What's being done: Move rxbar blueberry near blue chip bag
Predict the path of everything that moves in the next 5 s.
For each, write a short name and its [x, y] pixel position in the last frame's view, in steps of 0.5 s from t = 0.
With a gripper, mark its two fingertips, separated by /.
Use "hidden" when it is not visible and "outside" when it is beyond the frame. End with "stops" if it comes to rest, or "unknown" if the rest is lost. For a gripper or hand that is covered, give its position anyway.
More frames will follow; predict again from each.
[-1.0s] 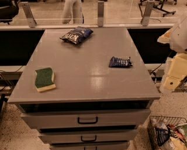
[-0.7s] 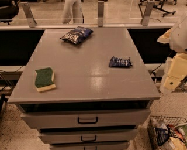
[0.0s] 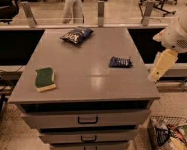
dark blue rxbar snack bar: [120, 62] [120, 62] [120, 62] [120, 62] [121, 62] [121, 60] [123, 53] [114, 49] [105, 45] [92, 38] [86, 40]
robot gripper with yellow fingers: [152, 80]/[152, 73] [142, 78]/[143, 70] [134, 76]/[135, 69] [125, 73]/[127, 65] [121, 69]/[123, 62] [120, 64]/[122, 59] [122, 57]/[123, 52] [113, 53]/[114, 48] [104, 49]/[105, 45] [92, 41]/[93, 38] [86, 42]/[87, 39]

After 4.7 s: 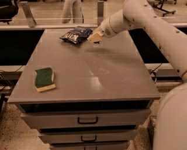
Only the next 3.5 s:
dark blue rxbar snack bar: [89, 37] [85, 41] [84, 43] [85, 44] [86, 44] stops
robot gripper with yellow fingers: [89, 40]/[90, 37] [84, 44]/[86, 40] [83, 46]/[84, 42] [84, 46]/[86, 42] [85, 48]/[87, 42] [86, 50]/[88, 41] [94, 47]/[96, 39] [103, 43]/[105, 37]

